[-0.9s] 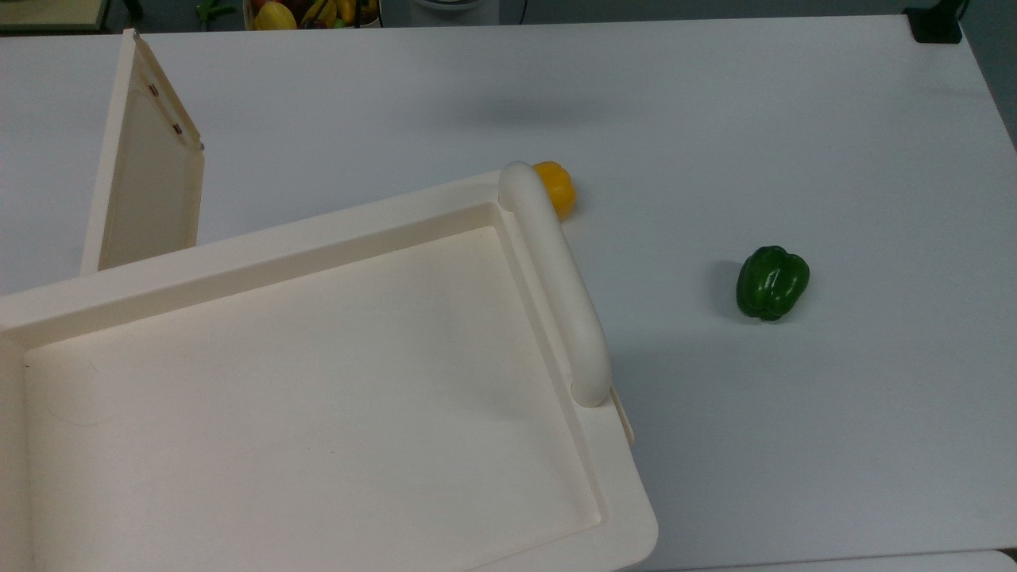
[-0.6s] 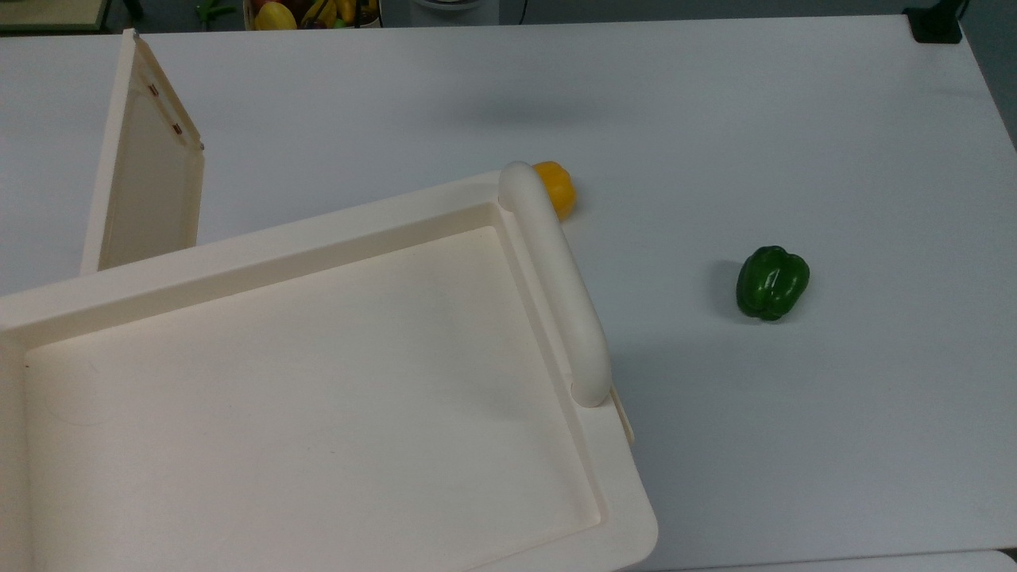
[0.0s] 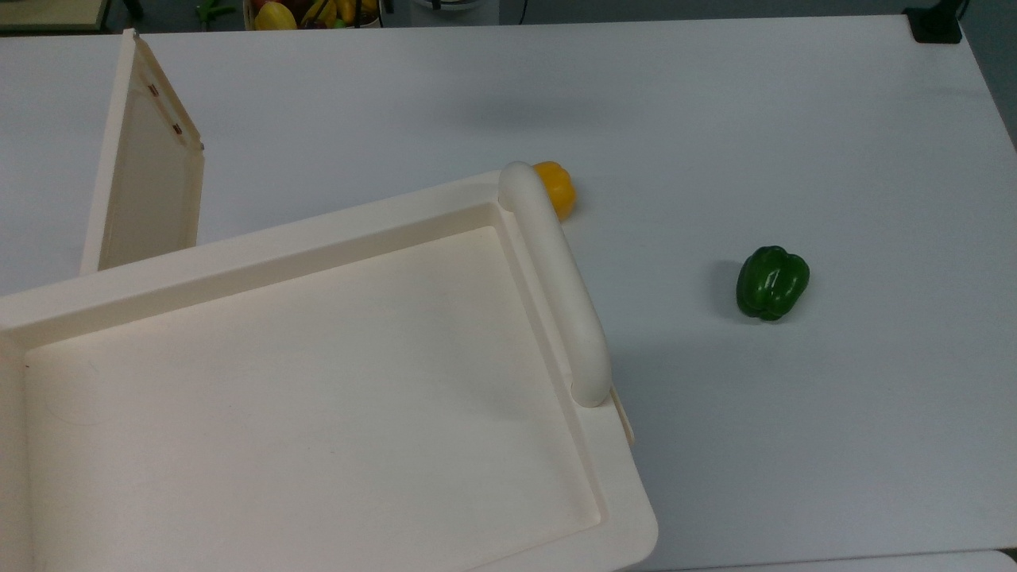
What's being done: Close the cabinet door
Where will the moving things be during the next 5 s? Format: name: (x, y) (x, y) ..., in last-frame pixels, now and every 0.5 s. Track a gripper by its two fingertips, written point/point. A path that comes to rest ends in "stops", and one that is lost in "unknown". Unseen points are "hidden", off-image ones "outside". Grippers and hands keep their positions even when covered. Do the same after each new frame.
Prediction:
cream cabinet door: (148, 197) (148, 197) (148, 197) (148, 197) (155, 198) (183, 201) (224, 214) (265, 245) hidden hidden hidden
black robot gripper: outside outside outside outside outside (151, 129)/(165, 125) (201, 149)/(215, 145) (289, 188)/(303, 184) (350, 228)/(364, 225) (347, 229)/(362, 226) (333, 115)/(371, 108)

